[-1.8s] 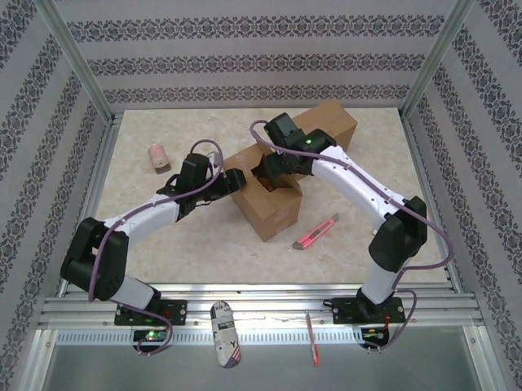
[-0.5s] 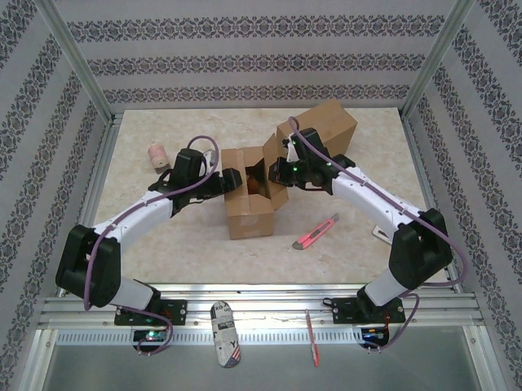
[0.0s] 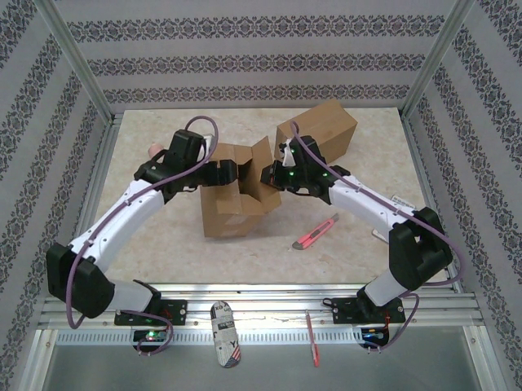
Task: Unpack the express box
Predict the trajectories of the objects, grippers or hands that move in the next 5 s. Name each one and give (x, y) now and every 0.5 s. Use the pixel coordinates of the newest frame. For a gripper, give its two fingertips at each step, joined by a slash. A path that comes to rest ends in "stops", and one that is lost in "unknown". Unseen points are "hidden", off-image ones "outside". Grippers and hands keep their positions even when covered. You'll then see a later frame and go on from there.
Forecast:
brown cardboard box: (235, 191) (247, 194) (249, 197) (248, 197) (248, 197) (249, 196) (252, 197) (258, 197) (261, 200) stops
brown plush toy: hidden (249, 191) hidden hidden hidden hidden (256, 195) (259, 195) stops
robot's left gripper: (211, 174)/(234, 172) (210, 170)/(234, 173) (223, 183)/(249, 189) (219, 187)/(245, 194) (225, 187)/(241, 191) (228, 183)/(235, 184) (218, 179)/(222, 180) (223, 168)/(246, 177) (261, 160)/(273, 175) (254, 164)/(264, 182) (254, 159)/(262, 175)
robot's right gripper: (260, 178)/(260, 178) (267, 179)/(267, 180) (271, 182)/(271, 182) (271, 182)/(271, 183) (270, 182)/(271, 183) (274, 181)/(274, 182) (280, 184)/(281, 184) (284, 184)/(284, 184) stops

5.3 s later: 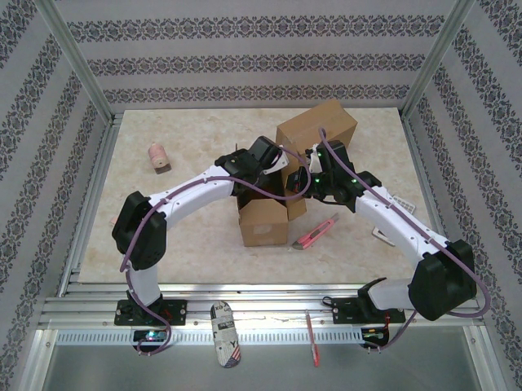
brown cardboard box: (263, 200) (261, 196) (261, 186) (258, 176) (254, 174) (251, 174) stops
brown plush toy: (262, 197) (260, 195) (260, 188) (255, 181) (253, 179) (251, 179) (251, 179) (251, 179) (251, 179) hidden hidden
robot's left gripper: (252, 157)/(259, 172) (255, 153)/(255, 154) (246, 146)/(247, 147) (231, 138)/(231, 138) (228, 140)/(228, 141) stops
robot's right gripper: (286, 185)/(287, 185) (286, 182)/(286, 183) (284, 178)/(285, 178) (281, 176)/(294, 177) (284, 181)/(284, 181) (261, 190)/(261, 190) (246, 186)/(246, 186) (251, 184)/(251, 184) (254, 179)/(255, 177) (246, 189)/(259, 174) (248, 186)/(255, 180)

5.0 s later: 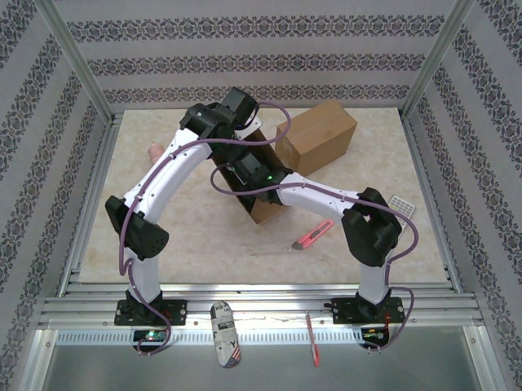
brown cardboard box: (250, 172) (247, 170) (245, 167) (238, 163) (225, 155) (214, 145) (215, 131) (213, 122) (214, 121) (210, 122) (206, 125)
brown plush toy: hidden hidden hidden (248, 172) (265, 167) (288, 164) (343, 171) (363, 185) (363, 190) stops
robot's left gripper: (228, 144)/(229, 145) (227, 144)/(227, 144) (214, 141)/(214, 141) (214, 143)/(214, 143) (202, 137)/(202, 138) (175, 134)/(175, 134) (175, 134)/(175, 133) (174, 129)/(175, 129) (174, 129)/(174, 129) (172, 129)/(182, 124) (166, 119)/(191, 106)
robot's right gripper: (249, 185)/(254, 180) (251, 183)/(251, 183) (247, 189)/(247, 189) (250, 183)/(250, 183) (262, 171)/(262, 171) (298, 166)/(298, 166) (351, 171)/(351, 171) (373, 186)/(373, 186) (372, 185)/(372, 185) (369, 183)/(375, 187) (366, 175)/(384, 186)

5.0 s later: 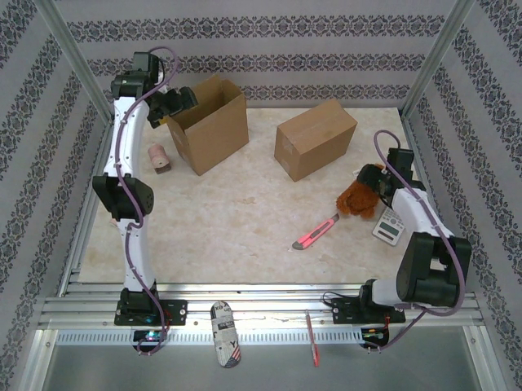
brown cardboard box: (316, 139) (316, 139) (307, 143) (296, 147) (277, 164) (253, 188) (243, 198) (244, 198) (246, 198) stops
robot's left gripper: (166, 120)/(191, 106) (167, 118)/(194, 108) (169, 142)/(196, 134) (169, 146)/(195, 138) (173, 151)/(198, 144) (181, 165)/(205, 158) (201, 196)/(223, 191) (216, 200)/(237, 196) (225, 212)/(246, 209) (233, 218)/(254, 215) (232, 214)/(256, 212)
robot's right gripper: (366, 175)/(384, 186) (357, 125)/(380, 136) (344, 110)/(361, 119) (320, 115)/(333, 120) (288, 131)/(298, 132) (254, 158)/(261, 156) (260, 146)/(275, 145) (260, 169)/(278, 172) (247, 156)/(264, 161) (233, 154)/(247, 158) (245, 150)/(264, 153)

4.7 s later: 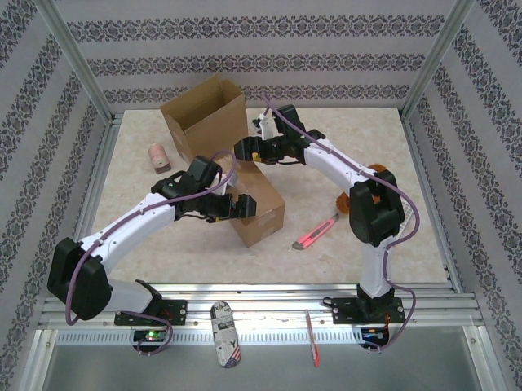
pink utility knife: (316, 232) (316, 232) (316, 232) (316, 232) (316, 232) (316, 233) (318, 234) (316, 232) (315, 219) (315, 196) (307, 195)
robot's left gripper: (232, 217)/(255, 214) (233, 213)/(256, 210) (219, 184)/(245, 185) (216, 181)/(241, 180) (219, 183)/(242, 182) (219, 183)/(242, 183) (220, 185)/(242, 184) (218, 189)/(241, 188) (232, 188)/(254, 189) (273, 178)/(295, 182) (286, 179)/(303, 182)
robot's right gripper: (233, 155)/(249, 158) (268, 139)/(290, 142) (298, 193)/(320, 198) (302, 230)/(323, 240) (302, 236)/(322, 248) (300, 233)/(318, 245) (306, 238)/(318, 245) (309, 240)/(318, 245) (313, 224)/(322, 227) (309, 209)/(318, 209) (295, 207)/(303, 205)

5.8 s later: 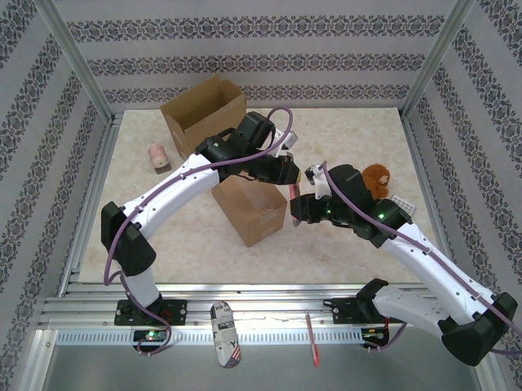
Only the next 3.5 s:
pink utility knife: (294, 192) (288, 180) (284, 170) (281, 162) (278, 153) (277, 150) stops
robot's left gripper: (296, 178)/(298, 178) (294, 175)/(297, 176) (280, 146)/(282, 146) (277, 133)/(278, 133) (276, 134)/(277, 133) (276, 135)/(277, 135) (276, 134)/(276, 134) (262, 133)/(272, 131)
robot's right gripper: (291, 205)/(298, 203) (285, 198)/(303, 194) (291, 176)/(303, 176) (283, 164)/(288, 163) (281, 158)/(283, 157) (279, 154)/(281, 154) stops

